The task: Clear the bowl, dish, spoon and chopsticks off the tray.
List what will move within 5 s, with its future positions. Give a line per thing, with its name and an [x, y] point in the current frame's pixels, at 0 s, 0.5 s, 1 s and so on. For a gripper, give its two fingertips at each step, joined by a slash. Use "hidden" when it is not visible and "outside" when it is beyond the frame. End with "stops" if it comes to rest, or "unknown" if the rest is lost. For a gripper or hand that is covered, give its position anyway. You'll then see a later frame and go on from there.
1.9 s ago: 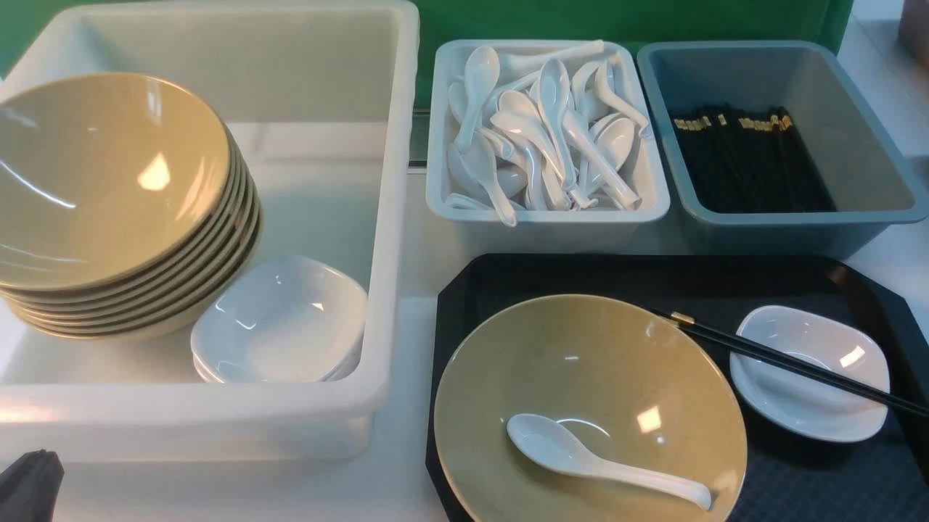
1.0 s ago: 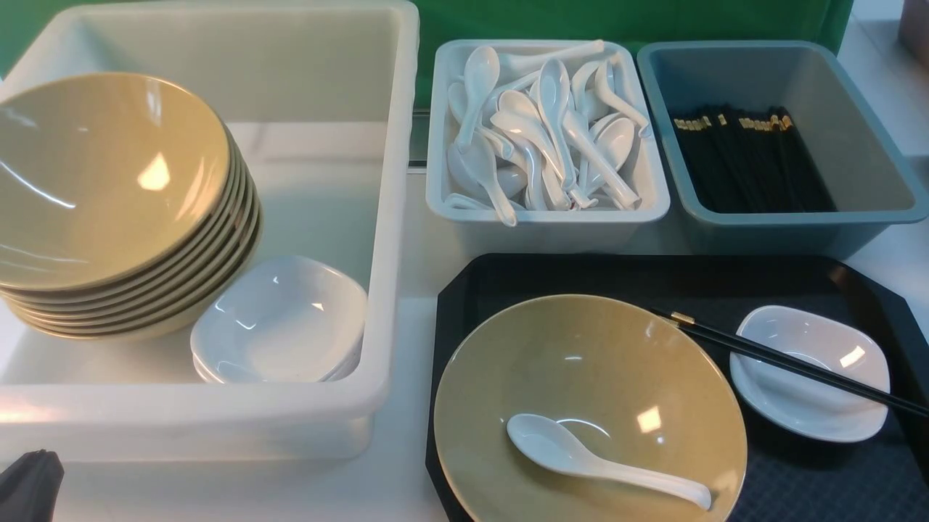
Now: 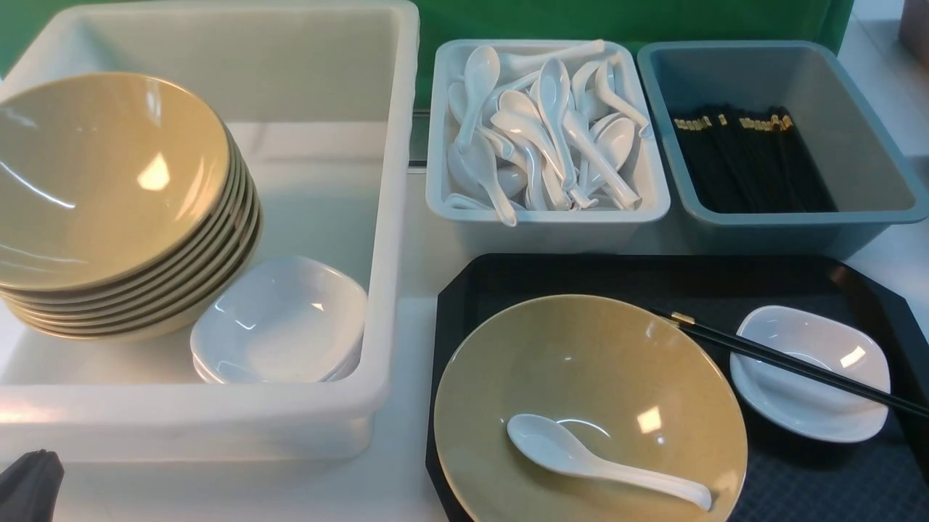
black chopsticks: [798, 364] [798, 364] [798, 364] [798, 364] [798, 364] [798, 364] [798, 365] [815, 289] [785, 194] [716, 152] [717, 162]
robot's left gripper: [45, 470]/[46, 470] [91, 432]/[91, 431] [79, 405]/[79, 404] [65, 316]/[66, 317] [304, 337]/[305, 337] [477, 423]/[478, 424] [479, 426]/[480, 427] [475, 421]/[476, 422] [495, 388]/[495, 389] [484, 392]/[485, 393] [308, 506]/[309, 507]
robot's right gripper: outside outside outside outside [881, 330]/[884, 327] [797, 356]/[813, 323] [760, 370]/[778, 336] [804, 325]/[810, 312] [796, 6]/[814, 1] [747, 68]/[790, 67] [670, 121]/[718, 87]

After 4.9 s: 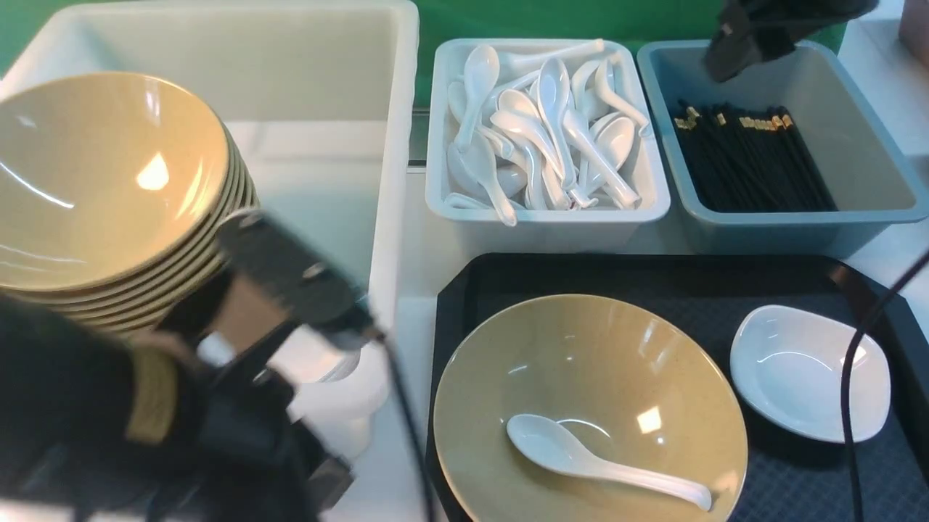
white soup spoon: [598, 461] [598, 461] [598, 461] [591, 249] [584, 38] [597, 87] [608, 126] stops
large tan bowl: [591, 416] [591, 416] [591, 416] [591, 416] [591, 416] [591, 416] [591, 416] [569, 380] [434, 250] [121, 115] [76, 171]
robot's left gripper: [335, 481]/[336, 482] [283, 518]/[284, 519] [308, 481]/[309, 481] [309, 480]/[309, 481] [341, 505]/[342, 505] [367, 369]/[368, 370] [477, 268]/[508, 294] [507, 338]/[529, 357] [363, 115]/[366, 116] outside outside
robot's right gripper: [705, 75]/[759, 50] [614, 424]/[637, 367] [614, 501]/[627, 451] [623, 347]/[626, 338] [572, 53]/[585, 46] [616, 37]/[674, 3] [769, 194]/[817, 157] [877, 314]/[916, 278] [810, 298]/[822, 284] [705, 294]/[708, 289] [706, 293]/[708, 289]

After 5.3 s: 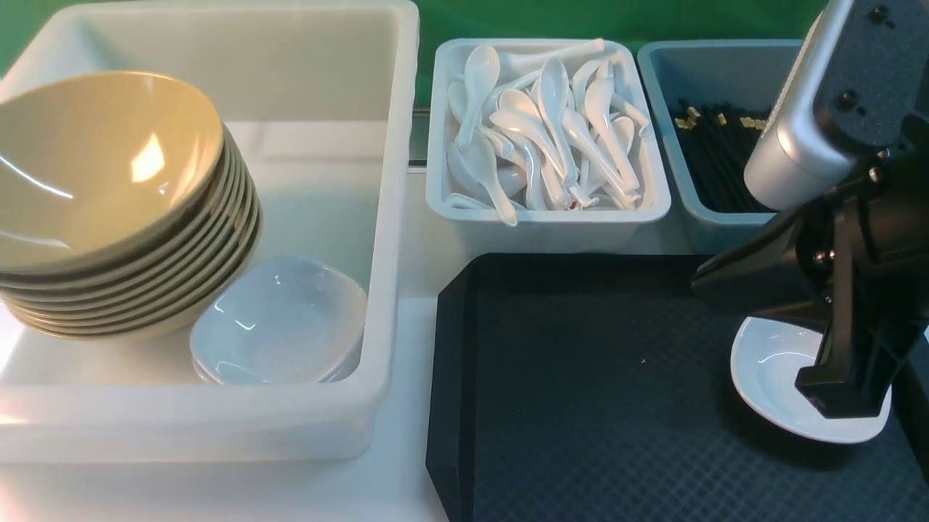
small white dish: [810, 374] [810, 374] [810, 374] [801, 382] [655, 346] [322, 223] [257, 274] [265, 297] [254, 302] [258, 301] [273, 301]
robot's left gripper: outside [357, 120]/[424, 135] [695, 297]/[753, 330] [739, 356]/[777, 372] [670, 197]/[672, 198] [255, 189]/[258, 190] [199, 242]/[202, 243] [192, 229]/[241, 255] [90, 156]/[138, 174] [149, 303]/[149, 303] [189, 307]/[190, 307]
robot's right gripper: [710, 290]/[713, 285] [921, 242]/[926, 238] outside outside outside [643, 249]/[646, 243] [487, 331]/[490, 323] [517, 380]/[519, 372] [545, 359]/[548, 351] [552, 359]/[555, 351] [559, 358]/[561, 350]

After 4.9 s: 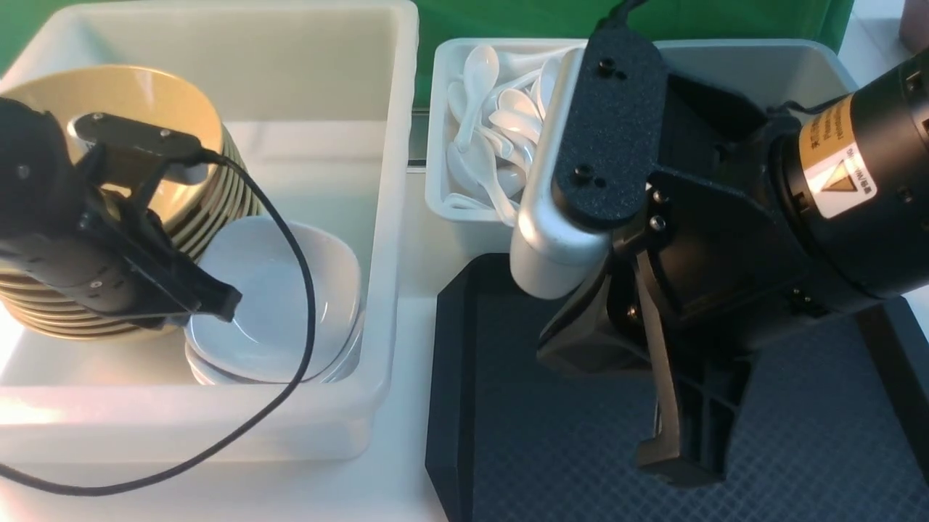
small white dish: [273, 299] [273, 309] [273, 319] stops
robot's left gripper: [181, 308]/[181, 308] [240, 179]/[241, 179] [286, 256]/[286, 256] [205, 121]/[205, 121] [55, 346]/[55, 346] outside stops
robot's right gripper: [559, 358]/[560, 350] [561, 357]/[563, 349] [566, 363]/[568, 355] [575, 350]/[577, 342] [673, 255]/[676, 246] [783, 254]/[788, 245] [783, 252]/[790, 239] outside outside outside outside

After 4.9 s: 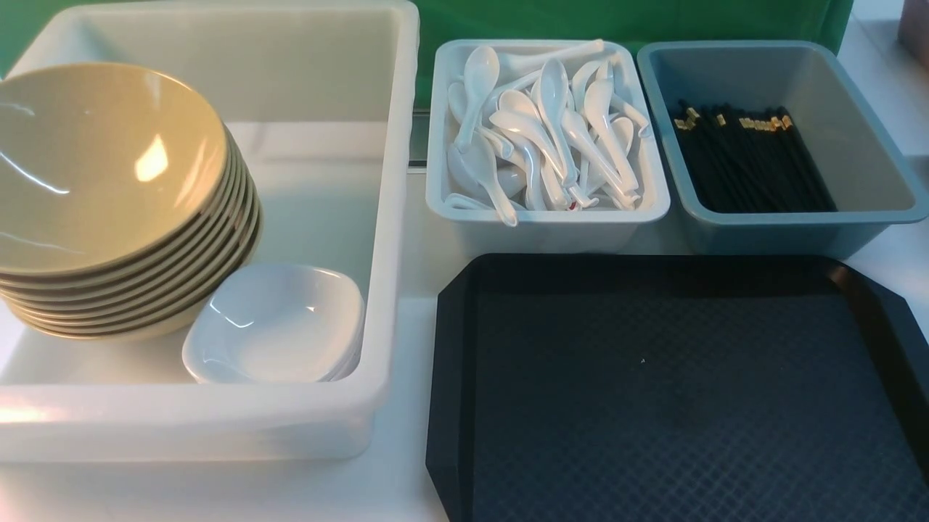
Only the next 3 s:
robot's left gripper: outside [1, 367]/[1, 367] [24, 438]/[24, 438] [40, 469]/[40, 469] stops

